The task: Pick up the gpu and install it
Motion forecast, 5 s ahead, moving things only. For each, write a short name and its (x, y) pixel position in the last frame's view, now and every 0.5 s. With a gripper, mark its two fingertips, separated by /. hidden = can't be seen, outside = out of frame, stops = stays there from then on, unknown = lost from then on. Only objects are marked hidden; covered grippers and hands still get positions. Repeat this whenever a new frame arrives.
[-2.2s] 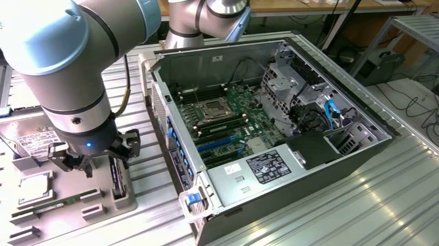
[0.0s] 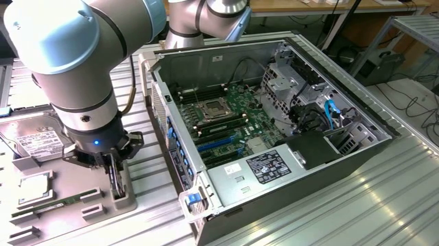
graphics card with fan: (113, 165) (113, 165) (113, 165) (113, 165) (112, 165) (110, 160) (107, 156) (105, 152) (103, 147) (102, 144) (101, 141)
gripper: (122, 168)/(108, 171) (120, 168)/(110, 170) (120, 168)/(110, 170) (120, 168)/(110, 170) (119, 166)/(109, 169) (118, 163)/(108, 165) (117, 160)/(107, 162) (115, 156)/(105, 158) (114, 152)/(103, 154) (112, 147)/(101, 149) (111, 146)/(100, 149)

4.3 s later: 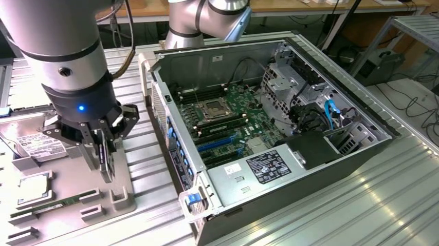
graphics card with fan: (102, 145) (101, 142) (101, 139) (100, 135) (97, 129) (96, 123) (94, 118) (93, 110) (91, 98) (104, 89) (140, 84)
gripper: (112, 149)/(102, 151) (112, 146)/(101, 149) (111, 145)/(100, 147) (110, 141)/(98, 143) (108, 135)/(96, 138) (106, 129)/(93, 132) (104, 124)/(91, 127) (102, 120)/(89, 123) (95, 100)/(81, 103) (106, 98)/(92, 101) (138, 92)/(125, 94)

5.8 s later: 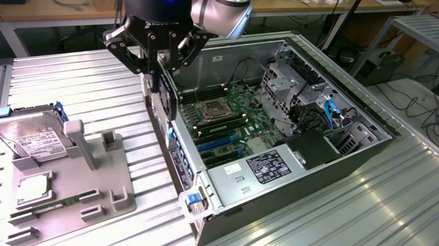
graphics card with fan: (163, 80) (170, 78) (177, 77) (185, 76) (193, 75) (200, 74) (208, 73) (215, 71) (222, 70) (229, 69) (238, 68)
gripper: (167, 87)/(156, 89) (173, 86)/(161, 88) (180, 84)/(169, 86) (187, 83)/(176, 85) (193, 82)/(183, 84) (200, 81)/(190, 83) (207, 79)/(198, 81) (214, 78)/(205, 80) (221, 77)/(212, 79) (228, 76)/(219, 77) (237, 74)/(228, 76)

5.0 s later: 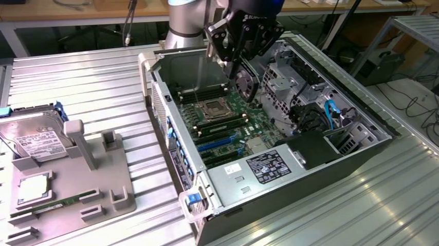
graphics card with fan: (238, 68) (245, 67) (250, 66) (254, 65) (258, 65) (261, 64) stops
gripper: (237, 74)/(228, 76) (244, 73)/(236, 74) (252, 71)/(244, 73) (261, 70)/(253, 71) stops

